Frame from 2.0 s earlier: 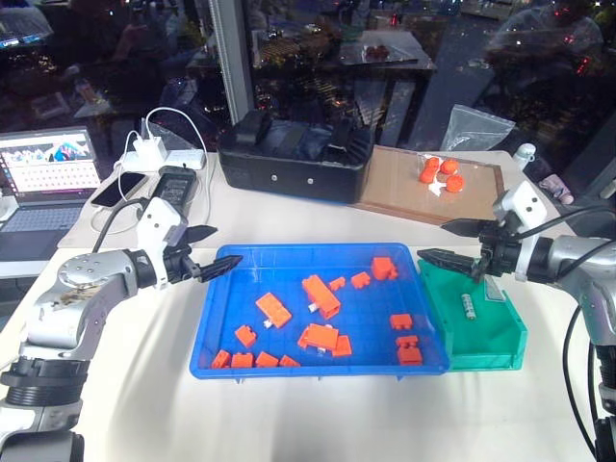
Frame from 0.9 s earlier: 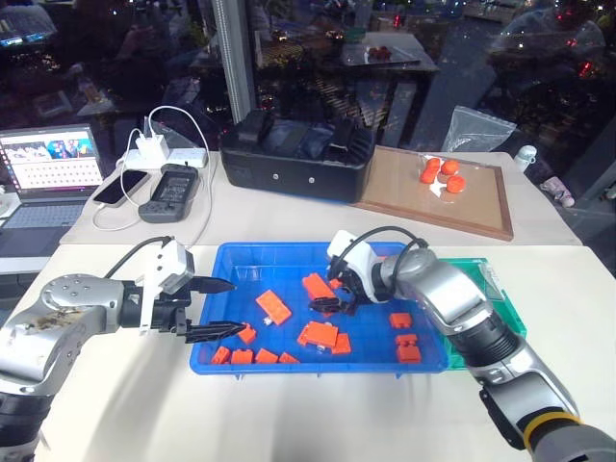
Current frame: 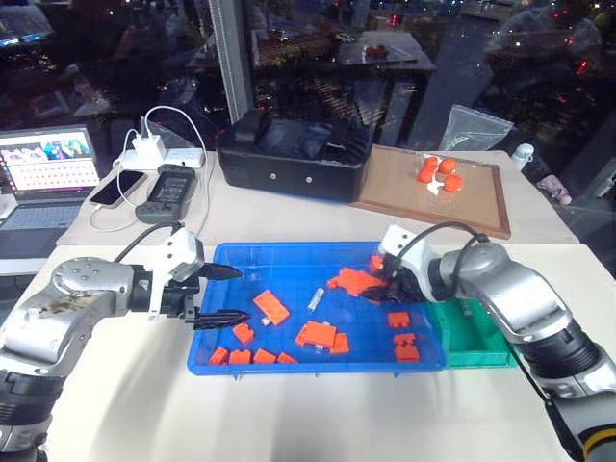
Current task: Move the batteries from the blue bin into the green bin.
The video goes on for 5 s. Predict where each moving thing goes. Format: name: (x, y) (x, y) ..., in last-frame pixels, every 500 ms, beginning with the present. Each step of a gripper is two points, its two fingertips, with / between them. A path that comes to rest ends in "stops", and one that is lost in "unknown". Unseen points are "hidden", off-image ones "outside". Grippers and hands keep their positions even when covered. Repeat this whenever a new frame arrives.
silver battery: (316, 299) (308, 297) (310, 297) (311, 297) (375, 266) (470, 282) (439, 314) hidden hidden hidden hidden
long orange brick: (362, 284) (369, 301) (370, 302) (370, 302) (370, 301) (364, 300) (363, 300) (370, 301) hidden (368, 301) (368, 301)
short orange brick: (320, 333) (315, 333) (315, 333) (316, 333) (318, 332) (312, 333) (311, 333) (317, 331) (316, 329) (329, 295) (331, 289)
left gripper: (243, 274)/(251, 316) (244, 269)/(254, 312) (241, 271)/(250, 313) (237, 272)/(246, 314) (259, 254)/(268, 297) (278, 249)/(284, 292) (285, 254)/(291, 297) (264, 291)/(265, 338) (235, 302)/(239, 348) (237, 297)/(240, 344) (238, 293)/(241, 339)
right gripper: (372, 272)/(358, 294) (340, 260)/(325, 295) (326, 273)/(313, 299) (312, 285)/(302, 302) (374, 258)/(362, 274) (470, 260)/(459, 289) (444, 233)/(432, 275) (318, 294)/(316, 339) (316, 312)/(312, 340) (330, 278)/(321, 306) (325, 280)/(315, 318)

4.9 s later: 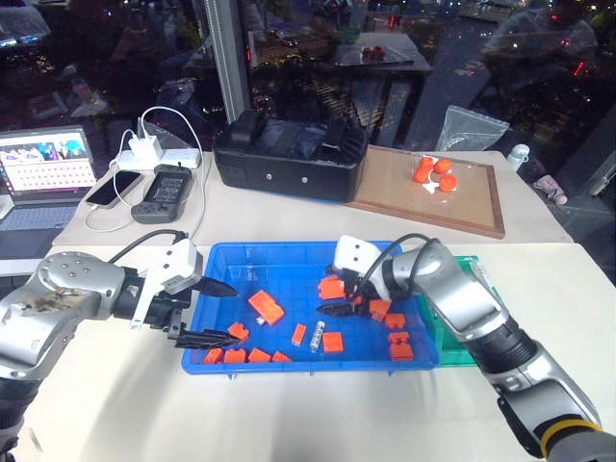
silver battery: (317, 335) (319, 331) (332, 312) (436, 280) (446, 307) (439, 316) (436, 316) (434, 316) hidden hidden hidden
silver battery: (268, 316) (268, 316) (268, 316) (269, 316) (268, 316) (266, 316) (264, 316) (263, 317) (270, 328) stops
short orange brick: (332, 289) (329, 292) (330, 292) (332, 293) (331, 293) hidden hidden hidden (325, 296) (338, 303) hidden
flat orange brick: (266, 307) (266, 307) (266, 307) (267, 307) (266, 307) (263, 307) (261, 306) (259, 305) (297, 286) (319, 280) (320, 278)
left gripper: (238, 294)/(241, 340) (240, 292)/(243, 338) (240, 292)/(243, 338) (260, 275)/(262, 321) (265, 273)/(267, 318) (242, 276)/(246, 319) (216, 279)/(222, 322) (190, 283)/(198, 325) (199, 282)/(208, 325) (210, 280)/(218, 321) (210, 277)/(218, 319)
right gripper: (325, 270)/(316, 309) (324, 306)/(314, 341) (333, 295)/(324, 324) (435, 263)/(426, 292) (454, 280)/(444, 314) (407, 276)/(401, 311) (321, 281)/(319, 315) (236, 286)/(238, 319) (277, 267)/(281, 292) (312, 262)/(299, 287) (269, 305)/(272, 350)

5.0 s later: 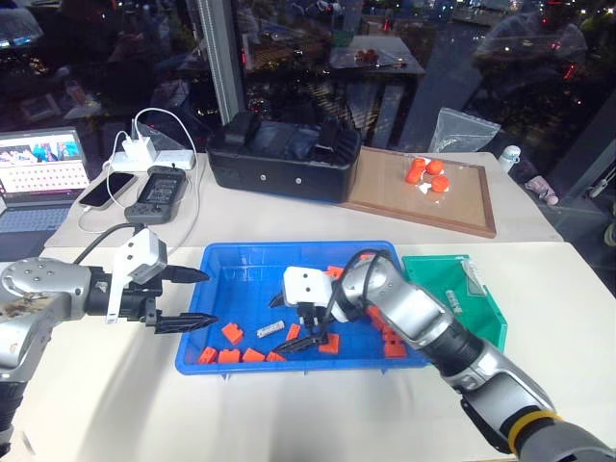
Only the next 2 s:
silver battery: (270, 329) (270, 329) (335, 265) (401, 294) (448, 331)
left gripper: (210, 277)/(218, 319) (212, 284)/(219, 325) (236, 264)/(244, 305) (266, 247)/(272, 288) (281, 234)/(289, 272)
right gripper: (269, 305)/(272, 350) (271, 317)/(269, 336) (341, 257)/(334, 270) (417, 272)/(405, 288) (463, 274)/(444, 297)

